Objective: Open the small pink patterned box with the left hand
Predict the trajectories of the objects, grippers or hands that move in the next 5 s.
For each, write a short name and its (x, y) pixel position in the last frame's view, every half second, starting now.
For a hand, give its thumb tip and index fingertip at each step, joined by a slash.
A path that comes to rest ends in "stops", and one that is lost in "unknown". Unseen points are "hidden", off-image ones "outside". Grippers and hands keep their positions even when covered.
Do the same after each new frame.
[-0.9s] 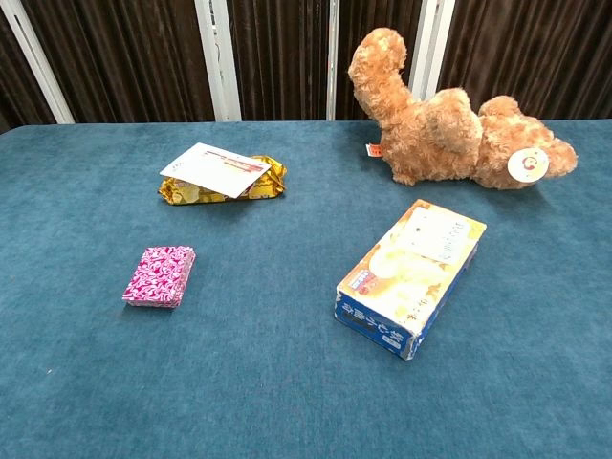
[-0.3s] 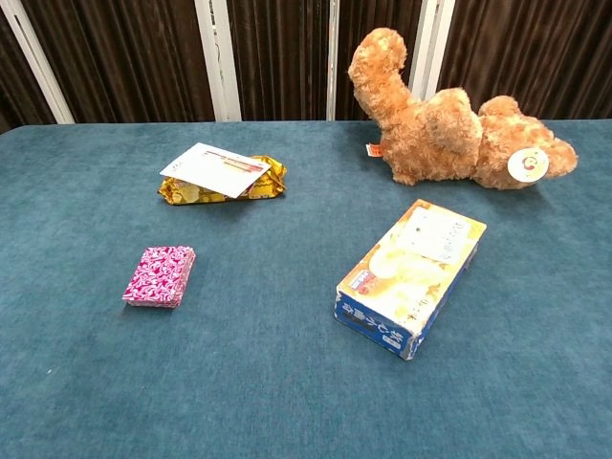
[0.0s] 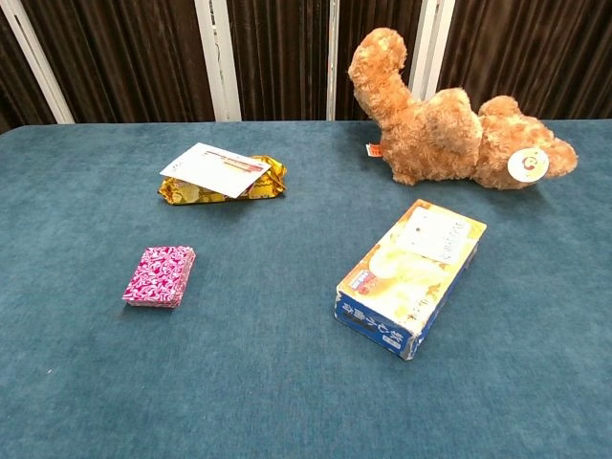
pink patterned card stack: (160, 274) (160, 274) (163, 271) (165, 272) (149, 244) (87, 243) (92, 256) (103, 264) (104, 272) stops
pink patterned card stack: (160, 277) (160, 277) (163, 275) (165, 275) (150, 247) (88, 246) (93, 260) (104, 268) (106, 274) stops
left robot hand: outside (76, 302)/(127, 219) (137, 305)/(176, 235) (147, 307)/(181, 243) (132, 278)/(168, 214) (72, 277)/(110, 214) (77, 290)/(116, 229) (88, 296)/(127, 236) (85, 307)/(131, 232) (75, 307)/(120, 240) (79, 309)/(120, 247)

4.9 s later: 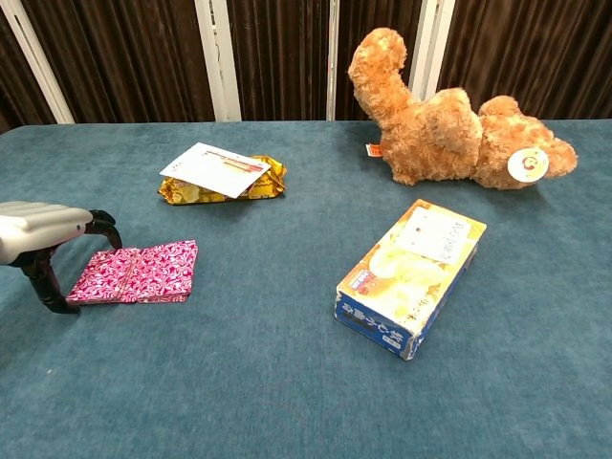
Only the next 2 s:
pink patterned card stack: (102, 275) (107, 273) (110, 262) (49, 261) (25, 280)
left robot hand: (77, 310)/(120, 248) (86, 306)/(123, 245) (90, 295)/(126, 234) (24, 296)/(65, 231) (2, 313)/(40, 251)

